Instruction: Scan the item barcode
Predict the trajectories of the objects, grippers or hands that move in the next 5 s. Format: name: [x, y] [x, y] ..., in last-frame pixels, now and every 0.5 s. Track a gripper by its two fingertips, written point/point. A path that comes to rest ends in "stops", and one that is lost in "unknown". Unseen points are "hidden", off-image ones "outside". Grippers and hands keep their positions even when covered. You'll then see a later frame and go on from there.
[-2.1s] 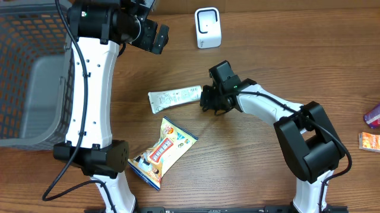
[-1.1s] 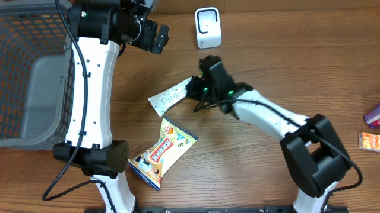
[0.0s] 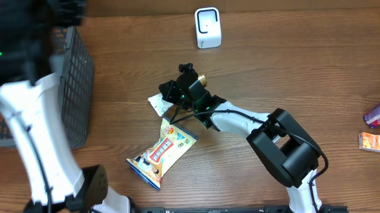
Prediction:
white tube with gold cap: [176, 94] [176, 94] [181, 92] [189, 87] [189, 87] [189, 87] [189, 87] [189, 87] [189, 87] [189, 87] [187, 91]
robot's left gripper: outside outside outside/[64, 2] outside/[65, 3] outside/[66, 6] outside/[67, 6] outside/[67, 6] outside/[67, 6] outside/[67, 6] outside/[67, 6] [21, 2]/[68, 10]
robot's right gripper: [160, 86]/[161, 87] [150, 83]/[151, 83] [164, 102]/[164, 102] [189, 106]/[193, 107] [176, 106]/[202, 97] [186, 100]/[208, 83] [200, 99]/[220, 81] [184, 107]/[200, 87] [184, 100]/[198, 80] [190, 100]/[196, 91] [195, 95]/[196, 94]

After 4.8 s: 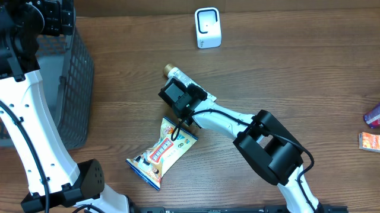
white tube with gold cap: [189, 87] [183, 98] [174, 99] [194, 52] [200, 39] [204, 32] [205, 33] [205, 34] [221, 28] [251, 20] [289, 14]
robot's left gripper: outside/[67, 6] [24, 9]/[71, 16] [26, 12]/[72, 19] stops
robot's right gripper: [194, 95]/[196, 94] [189, 104]/[189, 103] [181, 103]/[181, 103] [200, 50]/[200, 50] [203, 43]/[203, 43] [207, 29]/[207, 29] [208, 34]/[208, 34] [210, 37]/[210, 37] [224, 33]/[224, 33] [252, 27]/[252, 27] outside

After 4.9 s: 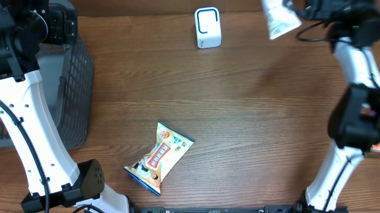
white tube with gold cap: [278, 12] [334, 22] [378, 30] hidden [375, 80] [363, 75] stops
yellow snack bag with blue edges: [160, 157] [160, 157] [160, 157] [160, 157] [160, 157] [160, 157] [160, 157] [160, 157] [159, 159] [146, 166] [138, 171]
purple and pink packet: [376, 117] [376, 117] [376, 117] [376, 116] [372, 114] [368, 115] stops
small orange packet: [370, 142] [370, 142] [370, 142] [370, 142] [370, 144] [370, 151] stops
robot's right gripper: outside outside outside outside outside [289, 19]/[311, 28] [199, 128]/[211, 112] [178, 137]/[188, 116] [169, 155]/[178, 137] [166, 156]/[167, 154] [176, 147]/[176, 146]

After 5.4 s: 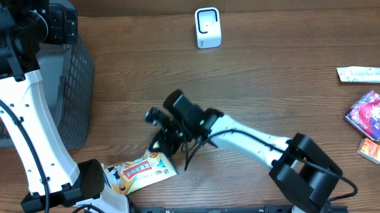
yellow snack bag with blue edges: [138, 171] [138, 171] [143, 161] [161, 144] [164, 141] [166, 141] [163, 143] [190, 112] [219, 80] [228, 84] [218, 110]
robot's right gripper: [151, 149]/[151, 149] [141, 184]/[141, 184] [161, 146]/[161, 146] [178, 121]/[184, 120] [166, 124]/[190, 116] [158, 140]/[183, 131] [161, 142]/[166, 139] [170, 124]/[170, 124] [216, 75]/[216, 75] [223, 79]/[225, 83] [233, 89]/[235, 89]

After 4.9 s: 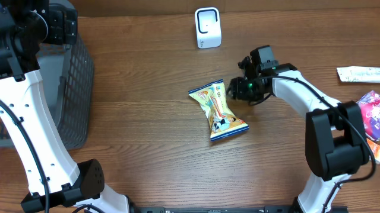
yellow snack bag with blue edges: [218, 110] [218, 110] [218, 110] [218, 110] [217, 107] [199, 112] [169, 122] [204, 101] [199, 108] [194, 116] [177, 129]
robot's right gripper: [227, 94]/[238, 95] [229, 92]/[258, 85] [214, 141]/[235, 121] [208, 148]/[225, 125] [219, 134]/[228, 124] [207, 136]/[207, 136] [180, 116]/[180, 116] [202, 100]/[202, 100] [173, 120]/[173, 120] [181, 120]/[181, 120] [169, 131]/[169, 131]

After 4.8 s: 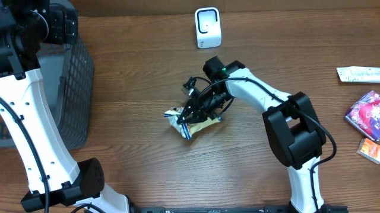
yellow snack bag with blue edges: [191, 121] [155, 143] [172, 117] [136, 130] [158, 122] [167, 121] [167, 121] [167, 123] [172, 122] [173, 122] [176, 124]
robot's right gripper: [178, 124]/[178, 124] [161, 130]/[161, 130] [168, 114]/[168, 114] [143, 123]/[143, 123] [183, 103]/[188, 105] [221, 84]/[222, 84] [162, 113]/[162, 113] [162, 120]/[162, 120] [170, 109]/[170, 109] [170, 108]/[170, 108] [175, 114]/[181, 113]

